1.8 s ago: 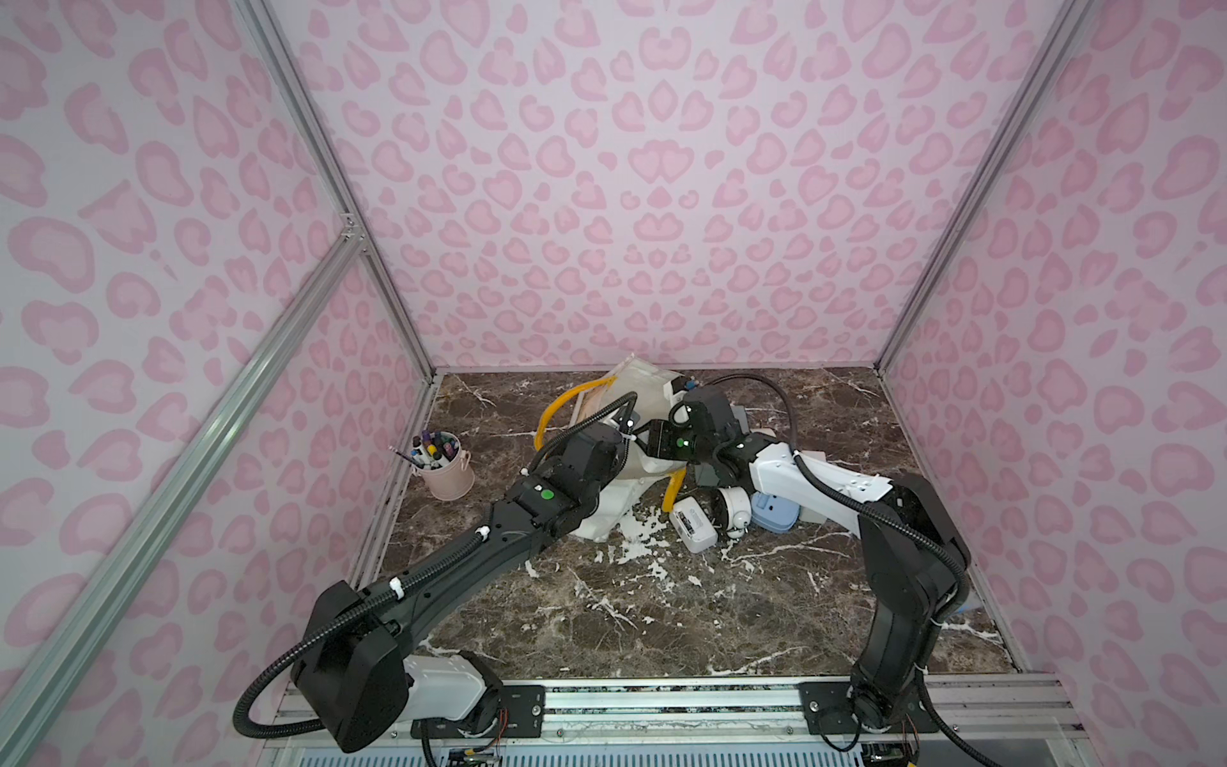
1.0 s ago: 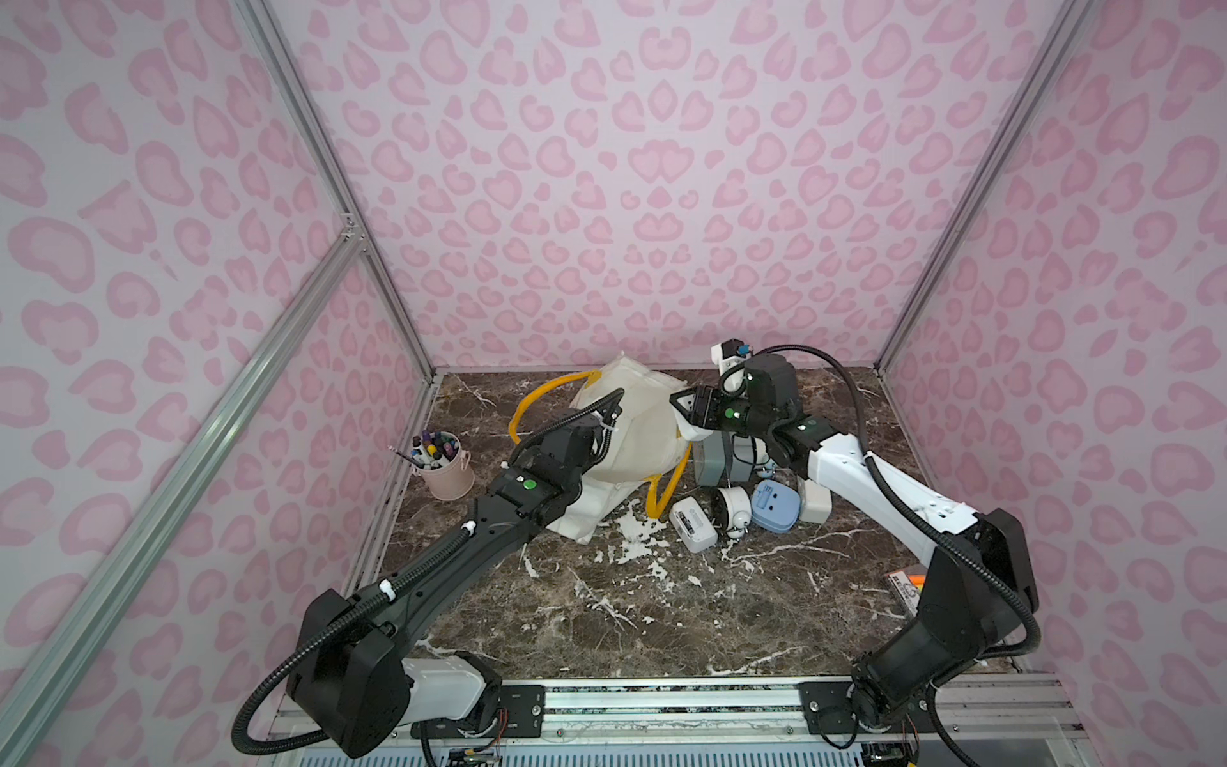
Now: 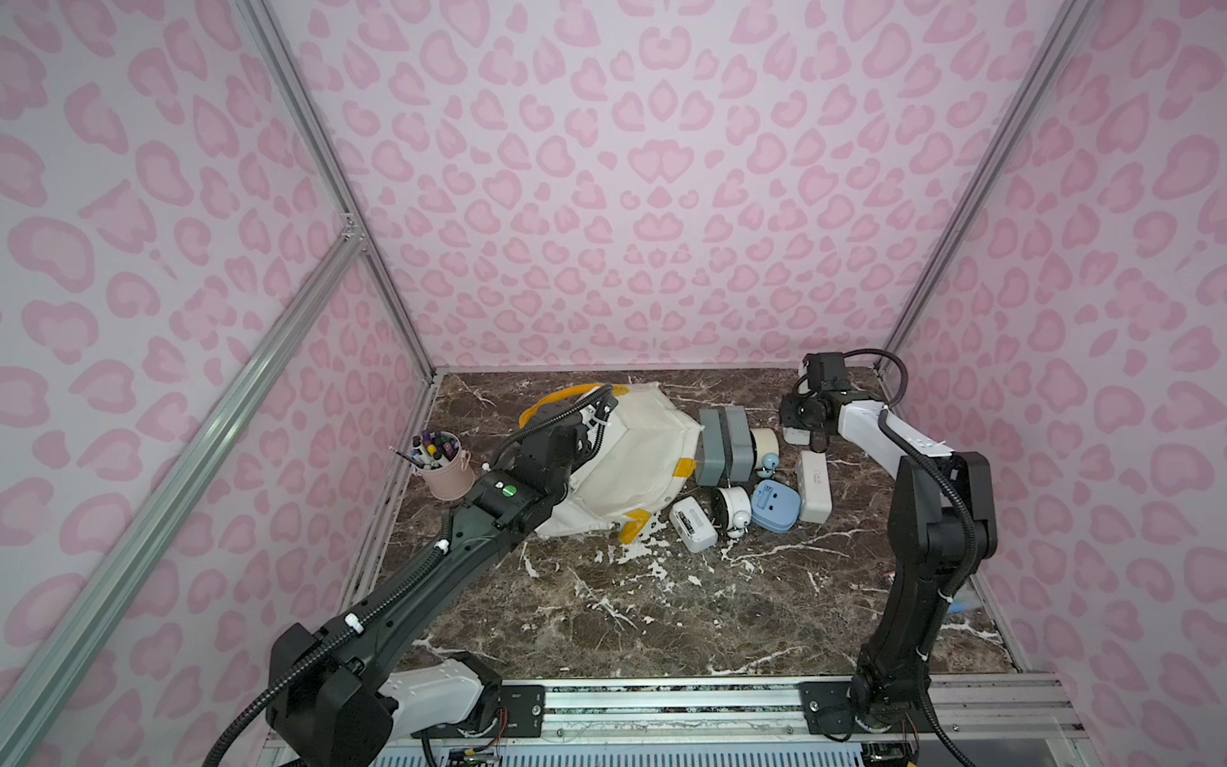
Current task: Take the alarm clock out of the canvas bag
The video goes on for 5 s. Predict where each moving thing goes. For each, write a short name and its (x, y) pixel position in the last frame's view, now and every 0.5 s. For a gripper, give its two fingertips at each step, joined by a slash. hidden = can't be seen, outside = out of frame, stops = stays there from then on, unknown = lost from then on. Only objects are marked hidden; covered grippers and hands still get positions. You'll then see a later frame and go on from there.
robot's left gripper: (561, 415)/(563, 417) (577, 430)/(579, 433) (581, 436)/(583, 438) (582, 436)/(584, 438) (585, 436)/(587, 438) (587, 436)/(590, 438) (589, 424)/(592, 426) (586, 417)/(589, 419) (598, 425)/(601, 427) (621, 431)/(624, 433) (645, 442)/(648, 444)
robot's right gripper: (782, 412)/(804, 415) (780, 427)/(802, 428) (777, 436)/(801, 437) (778, 431)/(811, 434) (767, 421)/(801, 426) (656, 476)/(682, 470) (600, 523)/(620, 508) (560, 533)/(581, 517) (599, 495)/(628, 486) (589, 489)/(622, 486) (574, 476)/(599, 491)

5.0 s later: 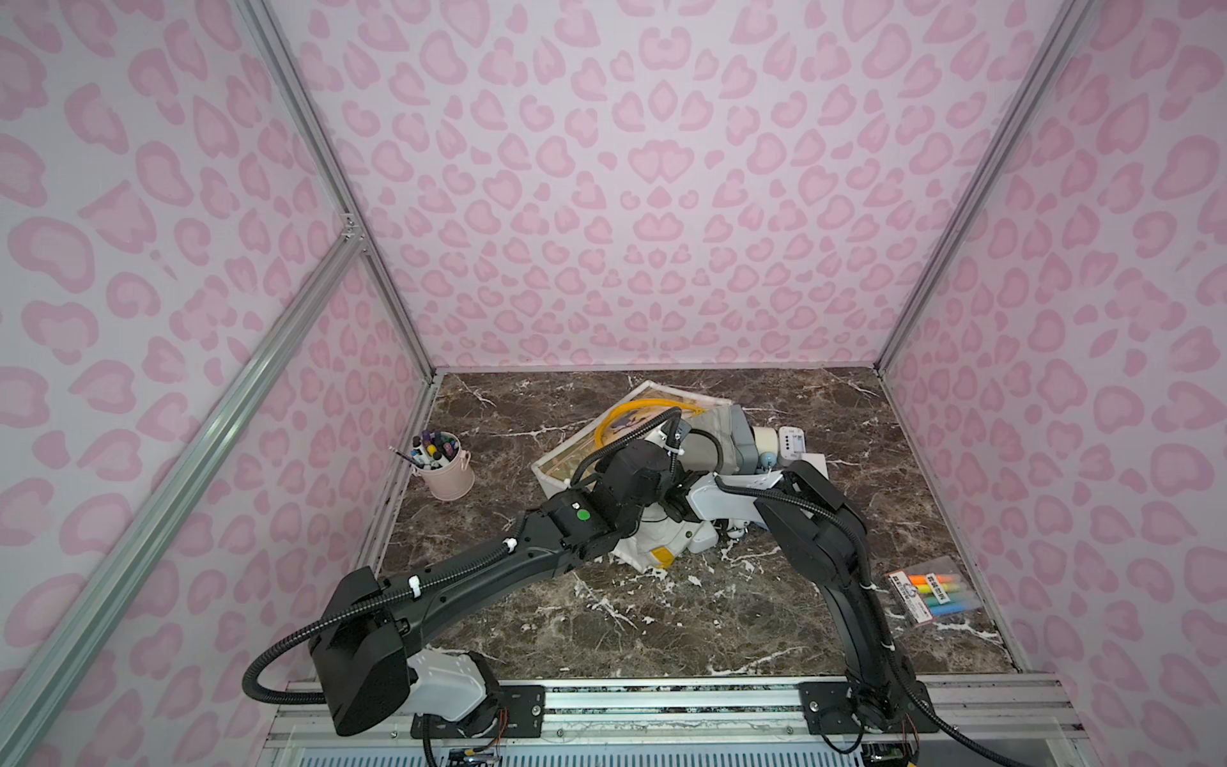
canvas bag with yellow handles: (635, 472) (629, 476) (625, 479) (612, 477) (590, 475) (589, 490) (590, 493) (594, 493) (599, 497) (600, 504) (589, 503)
rectangular white alarm clock: hidden hidden hidden hidden hidden (672, 502) (771, 566) (780, 579) (778, 569) (778, 569) hidden
robot's left gripper: (645, 441)/(648, 443) (641, 456)/(643, 458) (627, 459)/(630, 461) (603, 455)/(606, 457) (576, 447)/(579, 449) (563, 447)/(566, 448) (558, 450)/(561, 451) (569, 449)/(573, 450) (574, 443)/(577, 444) (570, 438)/(574, 439) (560, 441)/(564, 443)
robot's right gripper: (574, 477)/(599, 491) (577, 472)/(589, 485) (577, 472)/(590, 483) (580, 477)/(596, 485) (590, 461)/(608, 467) (663, 481)/(683, 480) (767, 556)/(792, 559) (767, 563)/(791, 570) (765, 526)/(801, 538) (698, 552)/(726, 556) (655, 536)/(682, 540)

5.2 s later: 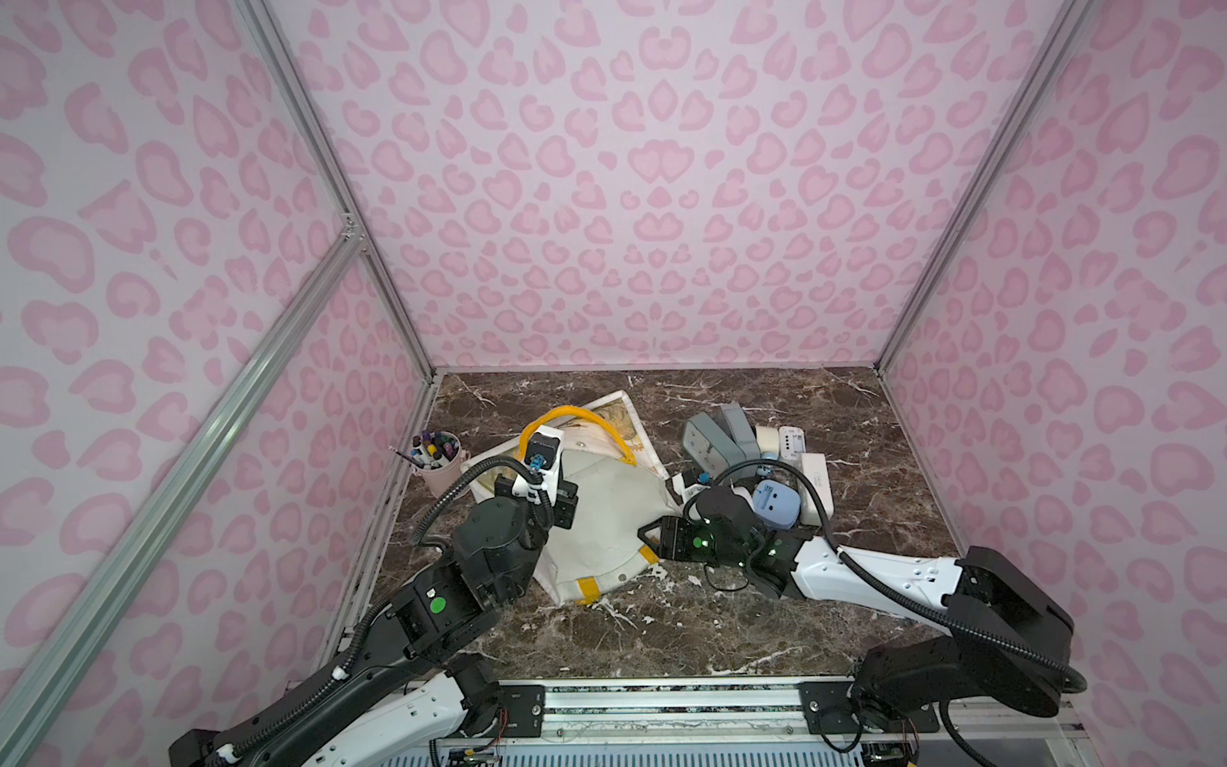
canvas bag with yellow handles: (585, 502) (605, 495) (620, 476) (619, 476) (613, 494) (604, 506) (612, 490) (620, 456) (628, 441) stops
robot's left gripper: (559, 445)/(563, 446) (558, 452)/(561, 453) (533, 444)/(537, 444) (553, 437)/(557, 438) (550, 430)/(554, 431) (550, 461)/(553, 461) (539, 461)/(543, 462) (565, 401)/(568, 401) (591, 428)/(595, 428) (562, 425)/(612, 419) (448, 470)/(503, 451)
robot's right gripper: (640, 532)/(659, 534) (653, 501)/(654, 501) (671, 433)/(671, 433) (671, 413)/(672, 414) (681, 470)/(682, 470) (672, 515)/(673, 514) (665, 494)/(666, 493) (665, 393)/(666, 393) (675, 394)/(676, 395) (670, 381)/(701, 390) (782, 410)/(830, 412)

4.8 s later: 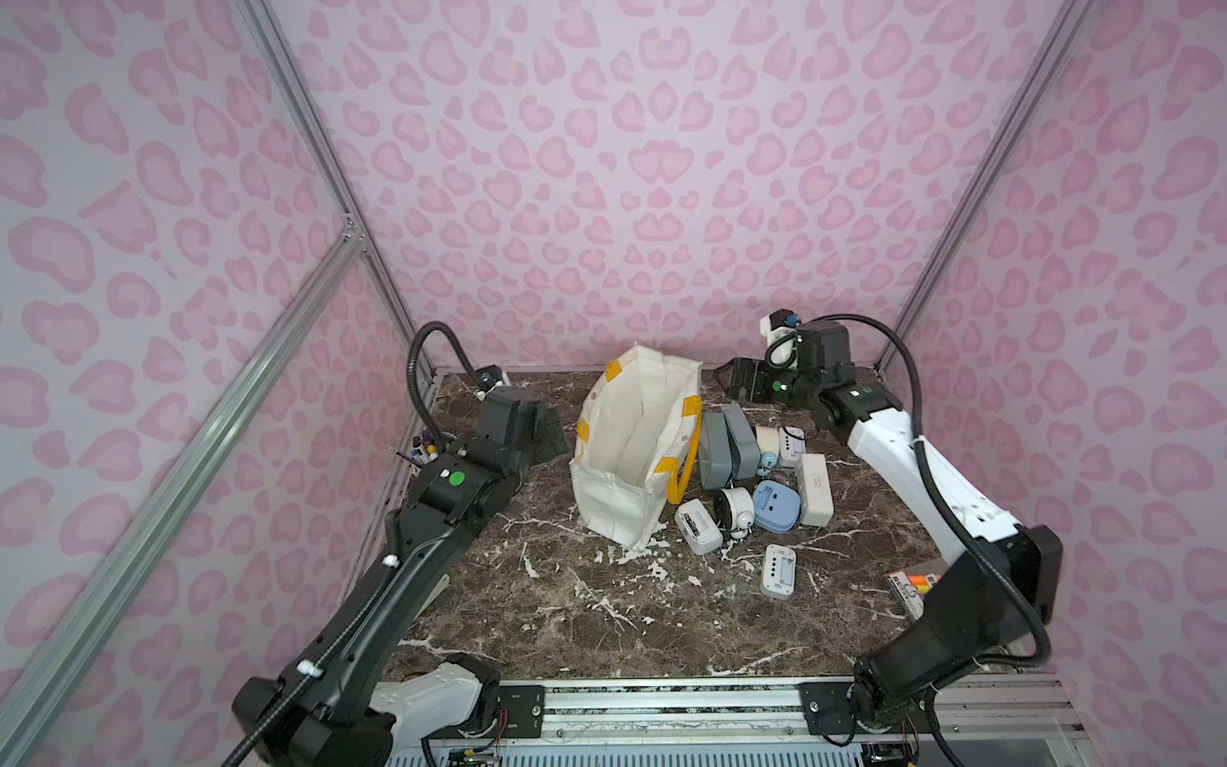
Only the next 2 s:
robot's left gripper: (496, 435)/(550, 419) (443, 477)/(495, 463) (462, 465)/(510, 458) (463, 480)/(510, 472) unknown
robot's right gripper: (717, 373)/(756, 377) (809, 474)/(859, 479) (811, 467)/(861, 473) (812, 464)/(861, 470) unknown

